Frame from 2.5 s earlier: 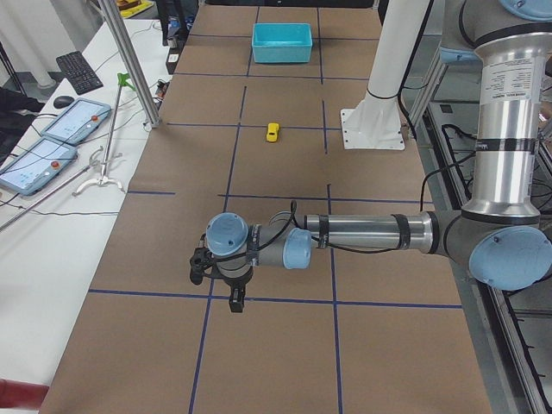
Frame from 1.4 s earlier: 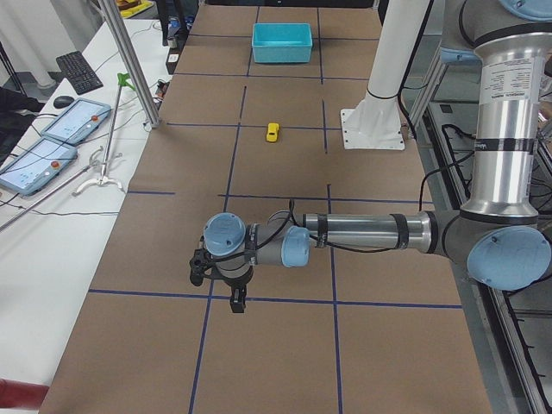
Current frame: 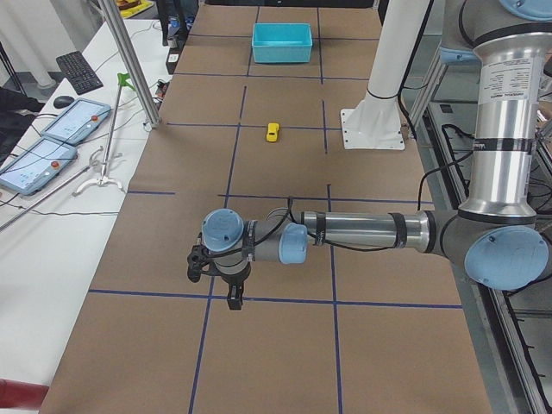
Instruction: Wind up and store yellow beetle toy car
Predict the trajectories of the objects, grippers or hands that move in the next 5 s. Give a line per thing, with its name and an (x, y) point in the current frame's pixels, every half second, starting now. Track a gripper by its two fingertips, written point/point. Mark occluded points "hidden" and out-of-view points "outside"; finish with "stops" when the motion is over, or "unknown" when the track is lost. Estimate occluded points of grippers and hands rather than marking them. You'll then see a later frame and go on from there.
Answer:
robot's left gripper: (239, 303)/(243, 272) (237, 301)/(241, 270) (221, 269)/(227, 240) (210, 208)/(223, 187) (212, 174)/(232, 161) (235, 140)/(257, 135) (253, 125)/(274, 124) (260, 123)/(279, 122) (262, 125)/(281, 124) (262, 127)/(281, 127) (263, 129)/(281, 129)

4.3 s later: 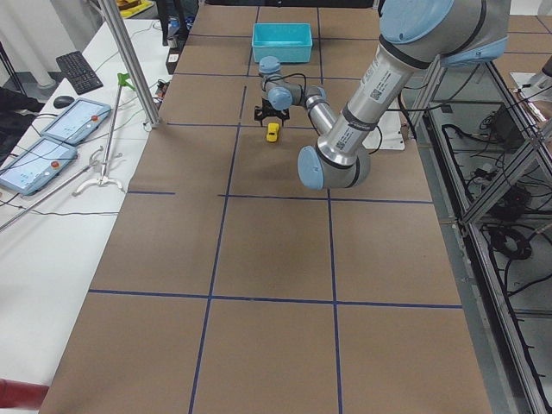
robot's left gripper: (263, 126)/(282, 126) (262, 128)/(281, 128) (264, 130)/(282, 130) (267, 131)/(279, 131) (267, 128)/(276, 128) (263, 123)/(272, 123) (264, 125)/(273, 125) (264, 127)/(273, 128) (265, 131)/(274, 132) (266, 135)/(275, 135) (265, 141)/(274, 142)

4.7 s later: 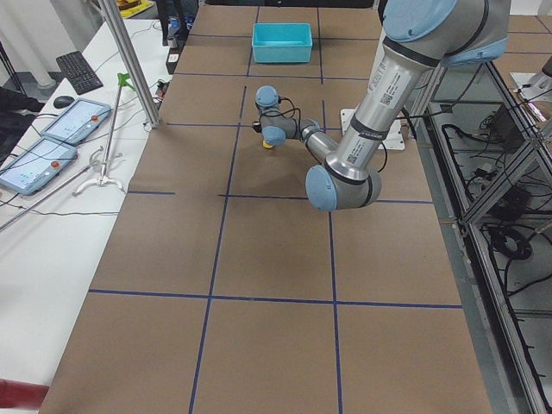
yellow beetle toy car: (268, 140) hidden hidden hidden hidden (284, 69) stops
robot's left gripper: (265, 136)/(274, 137) (266, 145)/(275, 145) (267, 159)/(276, 160) (259, 169)/(280, 171) (255, 170)/(276, 171) (244, 174)/(265, 168) (237, 183)/(256, 171) (219, 197)/(233, 179) (213, 217)/(221, 195) (224, 258)/(226, 232) (225, 296)/(229, 265)
robot's right gripper: (281, 10)/(278, 3) (281, 10)/(278, 3) (281, 10)/(278, 3) (281, 10)/(278, 3) (281, 10)/(278, 3) (281, 10)/(277, 2) (282, 10)/(278, 3) (278, 14)/(272, 9) (281, 24)/(271, 20) (291, 31)/(278, 30) (296, 46)/(280, 45)

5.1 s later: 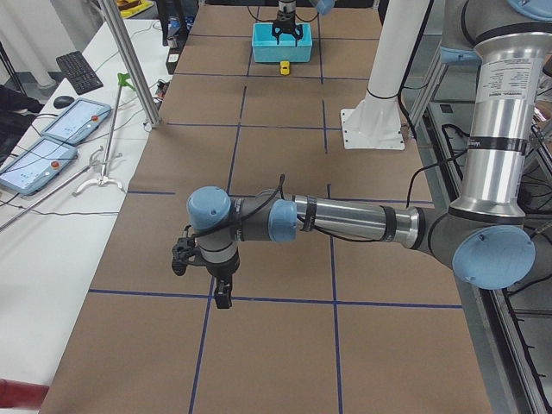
yellow beetle toy car: (285, 68) (285, 68) (285, 68) (285, 67) (284, 60) (282, 52) (285, 37) (286, 33) (285, 36) (285, 39) (285, 42)
robot's left gripper: (227, 304)/(231, 273) (240, 320)/(243, 288) (252, 316)/(252, 284) (247, 311)/(250, 279) (247, 311)/(250, 279) (247, 311)/(251, 279) (248, 312)/(251, 280) (248, 314)/(251, 282) stops
robot's right gripper: (296, 49)/(280, 47) (296, 59)/(280, 58) (298, 67)/(282, 66) (298, 70)/(283, 69) (293, 72)/(285, 72) (289, 61)/(281, 61) (289, 39)/(281, 39) (293, 40)/(285, 40) (291, 44)/(284, 44) (290, 47)/(282, 47) (295, 46)/(280, 47)

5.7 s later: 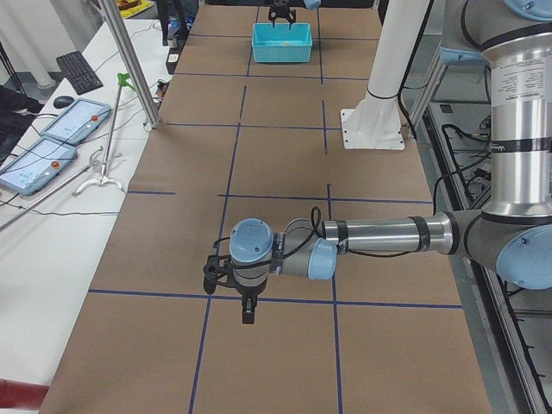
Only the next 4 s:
robot's right gripper: (291, 33)/(276, 31) (288, 11)/(276, 7) (289, 5)/outside (290, 3)/outside stops

